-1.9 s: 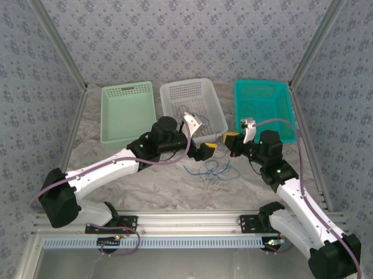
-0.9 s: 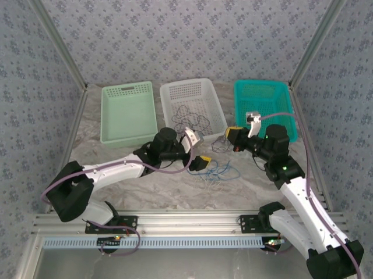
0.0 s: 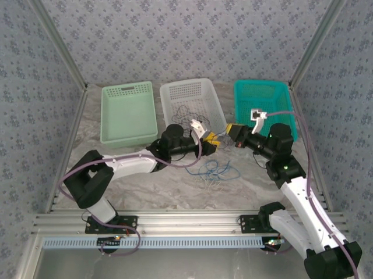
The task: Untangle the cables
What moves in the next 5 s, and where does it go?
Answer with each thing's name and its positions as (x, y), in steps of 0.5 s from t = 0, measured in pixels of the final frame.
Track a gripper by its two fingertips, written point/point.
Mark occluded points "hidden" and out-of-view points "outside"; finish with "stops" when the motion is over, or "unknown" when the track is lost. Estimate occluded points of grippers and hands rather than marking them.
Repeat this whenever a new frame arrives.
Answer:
black cable: (222, 141) (224, 137) (218, 142) (213, 141) (211, 142) (212, 144) (212, 146) (209, 147) (205, 147) (199, 145) (197, 142)
robot's left gripper: (217, 137)/(220, 143) (211, 138)/(211, 138) (207, 142)/(207, 142) (205, 139)/(206, 139) (206, 138)/(206, 138) (206, 138)/(206, 139) (207, 140)/(207, 141) (206, 141)/(206, 142) (204, 140)/(204, 141) (194, 135)/(194, 136) (194, 126)/(195, 126)
robot's right gripper: (227, 126)/(227, 126) (239, 130)/(240, 130) (232, 134)/(235, 137) (228, 138)/(238, 141) (222, 141)/(233, 142) (225, 134)/(236, 135) (215, 136)/(223, 136) (212, 143)/(217, 142) (214, 144)/(219, 144) (222, 143)/(229, 143) (215, 144)/(227, 142)

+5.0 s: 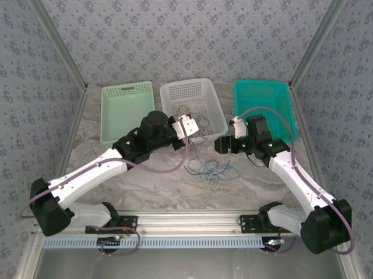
black cable: (197, 142) (199, 123) (192, 108) (189, 115) (192, 122) stops
robot's left gripper: (194, 126)/(195, 126) (194, 97)/(194, 98) (186, 69)/(186, 69) (188, 68)/(189, 69) (175, 84)/(191, 94) (176, 100)/(192, 111) (195, 129)/(204, 137) (198, 131)/(204, 136) (199, 132)/(203, 136) (201, 135)/(201, 135) (201, 124)/(201, 124)
robot's right gripper: (215, 144)/(227, 142) (216, 143)/(229, 141) (219, 146)/(232, 144) (224, 157)/(236, 157) (224, 156)/(237, 157) (222, 146)/(234, 146) (223, 147)/(235, 147) (227, 148)/(239, 148) (229, 148)/(242, 149) (231, 147)/(244, 148) (228, 151)/(240, 152)

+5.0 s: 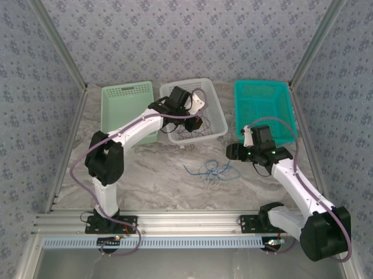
robot's left gripper: (201, 124)/(201, 124) (191, 123)/(199, 128) (179, 121)/(195, 132) (148, 130)/(168, 133) (123, 139)/(144, 137) (117, 143)/(139, 139) stops
robot's right gripper: (228, 151)/(240, 152) (217, 161)/(228, 159) (211, 163)/(221, 159) (188, 171)/(194, 165) (183, 174)/(188, 169) (185, 172)/(185, 172) (183, 158)/(184, 157) (180, 171)/(185, 166) (182, 171)/(187, 167) (183, 168)/(188, 163) (188, 167)/(188, 166)

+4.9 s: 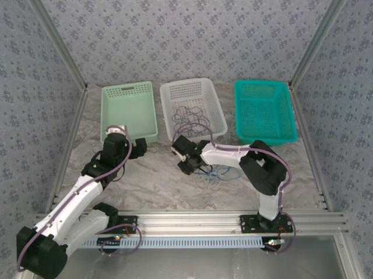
short blue cable: (204, 172) (203, 168) (203, 154) (199, 142) (179, 131) (152, 118) (124, 105) (123, 103) (126, 103) (129, 103) (129, 103)
looped blue cable: (222, 171) (217, 171) (211, 171) stops
robot's left gripper: (120, 144)/(141, 140) (120, 144)/(141, 140) (141, 142)/(158, 144) (179, 142)/(192, 154) (195, 136)/(207, 151) (195, 140)/(196, 140) (138, 113)/(139, 113) (127, 118)/(139, 117) (134, 120)/(153, 119) (141, 133)/(160, 135) (150, 137)/(169, 141)
robot's right gripper: (185, 169)/(189, 166) (184, 164)/(184, 164) (182, 137)/(182, 137) (179, 124)/(179, 124) (184, 121)/(184, 121) (194, 118)/(201, 119) (212, 144)/(225, 144) (216, 153)/(229, 150) (215, 155)/(225, 151) (209, 154)/(218, 152) (212, 168)/(222, 165)

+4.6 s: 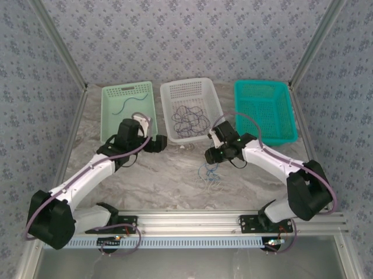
looped blue cable: (209, 170) (209, 170) (210, 170) (210, 169) (213, 163) (213, 164) (209, 165) (210, 163) (213, 161) (224, 165) (221, 173)
looped blue cable: (212, 170) (212, 169) (212, 169) (213, 169) (215, 154) (216, 152) (215, 151) (218, 149) (221, 146) stops
white cable: (209, 182) (208, 181) (207, 180) (206, 179) (209, 169) (208, 164) (208, 161) (216, 148) (227, 131) (240, 120) (224, 121)
robot's left gripper: (146, 135)/(164, 138) (151, 136)/(169, 141) (151, 136)/(169, 140) (151, 136)/(169, 141) (178, 139)/(191, 150) (195, 143)/(207, 157) (201, 139)/(214, 151) (202, 140)/(215, 148) (196, 145)/(210, 151) (194, 150)/(208, 156) (193, 141)/(207, 149)
robot's right gripper: (209, 158)/(218, 155) (213, 173)/(222, 169) (215, 175)/(225, 171) (218, 168)/(218, 168) (216, 155)/(216, 155) (210, 153)/(211, 153) (208, 150)/(208, 149) (216, 141)/(216, 140) (239, 113)/(240, 113) (243, 96)/(244, 95) (239, 97)/(240, 97)

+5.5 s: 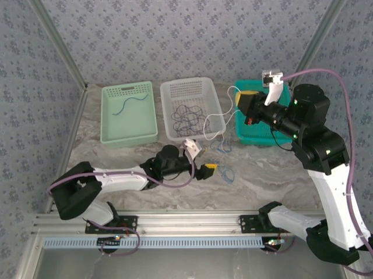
looped blue cable: (224, 171) (231, 172) (232, 176) (231, 178) (231, 178) (231, 178) (231, 178) (231, 178) (231, 178) (224, 171) (214, 169)
white cable: (222, 119) (227, 108) (237, 91) (251, 88) (257, 101) (256, 117) (256, 123) stops
robot's left gripper: (207, 150)/(216, 165) (226, 150)/(234, 162) (220, 160)/(226, 167) (207, 149)/(219, 161) (197, 149)/(210, 162) (194, 150)/(208, 163) (189, 146)/(205, 160) (181, 142)/(199, 154) (178, 143)/(196, 155) (176, 143)/(194, 154) (184, 142)/(201, 155)
robot's right gripper: (238, 95)/(238, 95) (238, 90)/(238, 90) (261, 54)/(261, 54) (266, 62)/(266, 62) (277, 74)/(278, 74) (260, 95)/(279, 101) (231, 142)/(246, 144) (234, 176)/(246, 177) (239, 180)/(241, 181) (235, 170)/(235, 170) (225, 159)/(225, 159)

